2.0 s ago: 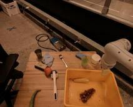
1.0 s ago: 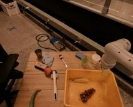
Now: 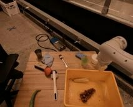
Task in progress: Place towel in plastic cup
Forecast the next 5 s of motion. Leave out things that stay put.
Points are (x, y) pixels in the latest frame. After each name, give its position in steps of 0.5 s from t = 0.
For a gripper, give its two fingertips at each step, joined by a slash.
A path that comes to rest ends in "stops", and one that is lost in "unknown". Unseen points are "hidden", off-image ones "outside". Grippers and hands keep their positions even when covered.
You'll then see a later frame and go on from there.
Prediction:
robot's right gripper: (100, 72)/(96, 59) (86, 67)/(81, 55) (79, 67)/(73, 55) (77, 66)/(71, 54) (64, 64)/(58, 54) (53, 62)/(46, 54) (52, 63)/(45, 55) (54, 62)/(48, 54) (55, 62)/(50, 54) (53, 65)/(48, 57) (50, 66)/(46, 59)

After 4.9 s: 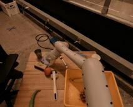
light blue towel: (47, 60) (47, 60) (48, 60) (52, 56) (64, 51) (74, 49) (80, 49) (84, 48) (88, 48) (91, 50) (89, 52)
robot's right gripper: (50, 66)/(46, 58) (49, 64)/(48, 61) (49, 62)/(49, 62) (51, 56)/(51, 56) (62, 51)/(62, 51) (76, 50)/(75, 49) (80, 50)/(80, 49) (81, 50)/(81, 49) (89, 49)/(89, 48) (88, 50)/(88, 49) (85, 51)/(85, 51)

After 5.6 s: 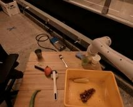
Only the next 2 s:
light blue towel: (88, 56) (88, 57) (86, 59) stops
robot's right gripper: (85, 57)/(86, 53) (86, 63)/(86, 52) (84, 65)/(83, 53) (87, 63)/(86, 50) (97, 55)/(98, 40)

